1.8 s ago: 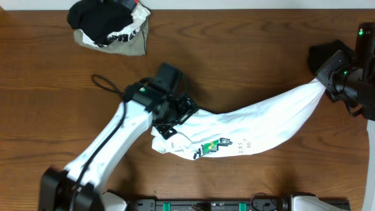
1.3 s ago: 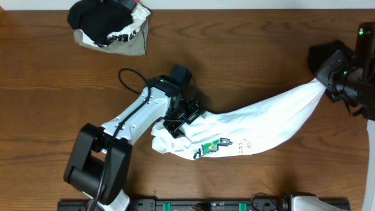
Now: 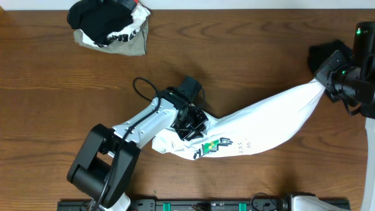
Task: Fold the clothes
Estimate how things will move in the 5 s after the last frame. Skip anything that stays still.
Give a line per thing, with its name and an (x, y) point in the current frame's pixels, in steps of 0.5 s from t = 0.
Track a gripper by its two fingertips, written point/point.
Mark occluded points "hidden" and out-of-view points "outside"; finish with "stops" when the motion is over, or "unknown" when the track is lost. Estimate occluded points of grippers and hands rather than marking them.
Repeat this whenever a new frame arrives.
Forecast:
white T-shirt with green print: (243, 127) (243, 127) (242, 126) (241, 126) (241, 126) (242, 124) (243, 119) (244, 113) (239, 100) (225, 74) (225, 39)
robot's left gripper: (204, 135)/(206, 134) (200, 129)/(201, 128) (183, 131)/(199, 120) (186, 137)/(201, 126) (194, 131)/(194, 130) (189, 120)/(190, 120) (174, 106)/(174, 105) (164, 77)/(165, 76) (162, 69)/(163, 69) (151, 8)/(151, 8) outside
robot's right gripper: (328, 73)/(328, 73) (328, 72)/(328, 72) (328, 72)/(328, 72) (328, 72)/(328, 72) (328, 72)/(328, 72) (329, 70)/(329, 70) (341, 72)/(341, 72) (349, 70)/(349, 70) (369, 71)/(369, 71) (333, 16)/(333, 16) outside

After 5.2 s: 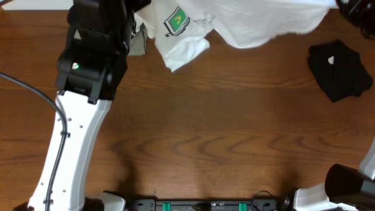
white T-shirt with green print: (229, 22) (226, 80) (237, 71) (233, 33) (218, 43) (246, 100) (231, 79) (234, 23) (231, 90) (230, 119) (229, 73)
robot's left gripper: outside (134, 77)/(134, 76) (144, 19)/(145, 18) outside (126, 18)/(127, 18) (119, 77)/(120, 77) outside outside (118, 93)/(119, 92) (139, 103)/(139, 103) (150, 6)/(150, 6)
robot's right gripper: outside (324, 60)/(324, 60) (338, 25)/(338, 25) outside (327, 12)/(327, 12) (357, 49)/(357, 49) (352, 6)/(352, 6) outside (338, 65)/(338, 65) (325, 77)/(325, 77) (326, 13)/(326, 13)

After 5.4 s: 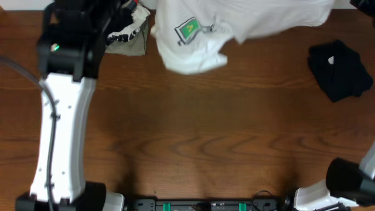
white T-shirt with green print: (227, 25) (235, 44) (240, 66) (244, 80) (244, 80) (244, 80) (244, 80) (243, 80) (240, 81) (234, 83) (228, 86)
robot's left gripper: outside (140, 75)/(140, 75) (146, 103)/(154, 100) (153, 111)/(180, 102) (160, 106)/(185, 98) (164, 104)/(188, 96) (166, 99)/(186, 92) (174, 100)/(175, 100) (160, 104)/(160, 104) (140, 113)/(141, 113) (130, 117)/(131, 116)
robot's right gripper: outside (318, 72)/(318, 72) (299, 92)/(320, 103) (300, 95)/(330, 110) (291, 101)/(320, 116) (284, 103)/(312, 117) (283, 105)/(312, 118) (280, 104)/(309, 118) (289, 120)/(315, 141) (280, 134)/(302, 156) (279, 138)/(300, 161)

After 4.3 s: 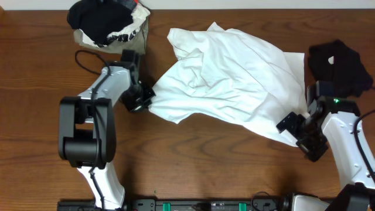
white T-shirt with green print: (236, 81) (231, 85) (225, 88) (223, 89) (220, 94) (216, 99) (213, 106) (212, 106) (213, 102) (215, 100) (216, 99)
robot's left gripper: (148, 108)/(149, 108) (132, 119)/(132, 119) (129, 117)/(130, 117) (129, 118)/(130, 117) (129, 122)/(129, 122) (124, 127)/(124, 127) (120, 145)/(121, 144) (117, 136)/(118, 135) (118, 117)/(118, 117) (121, 110)/(121, 109) (131, 114)/(132, 113)
robot's right gripper: (282, 133)/(304, 154) (281, 133)/(302, 155) (276, 139)/(295, 163) (277, 142)/(291, 160) (283, 151)/(284, 153) (293, 151)/(293, 151) (304, 149)/(304, 149) (306, 140)/(307, 141) (305, 128)/(306, 129) (305, 118)/(306, 119) (306, 108)/(310, 112)

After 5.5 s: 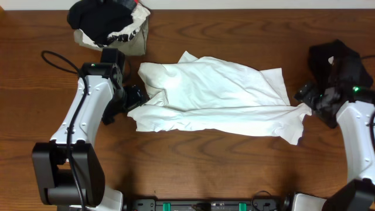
white T-shirt with green print: (216, 99) (216, 99) (216, 99) (216, 99) (214, 100) (208, 103) (209, 105) (217, 108) stops
robot's left gripper: (116, 119)/(141, 106) (140, 133)/(152, 128) (149, 135)/(157, 131) (153, 124)/(159, 121) (154, 128)/(160, 125) (140, 134)/(146, 131) (134, 143)/(139, 139) (133, 146)/(136, 144) (118, 144)/(141, 126) (99, 155)/(114, 129) (97, 158)/(111, 131)
robot's right gripper: (299, 95)/(323, 114) (283, 118)/(292, 124) (276, 124)/(281, 128) (279, 123)/(279, 123) (280, 127)/(280, 127) (281, 134)/(281, 134) (287, 134)/(288, 134) (301, 132)/(301, 132) (262, 108)/(275, 115) (191, 120)/(210, 110) (173, 143)/(186, 117)

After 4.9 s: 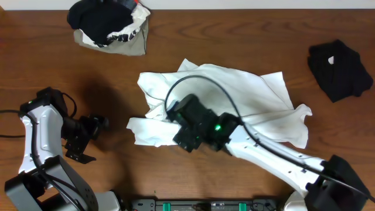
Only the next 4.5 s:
robot's right gripper: (178, 138)/(192, 116) (168, 148)/(177, 122) (168, 146)/(176, 125) (166, 143)/(172, 125) (166, 137)/(168, 131) (166, 133)/(167, 132) (164, 131)/(164, 129) (163, 138)/(164, 134) (163, 141)/(164, 137) (162, 135)/(163, 134)

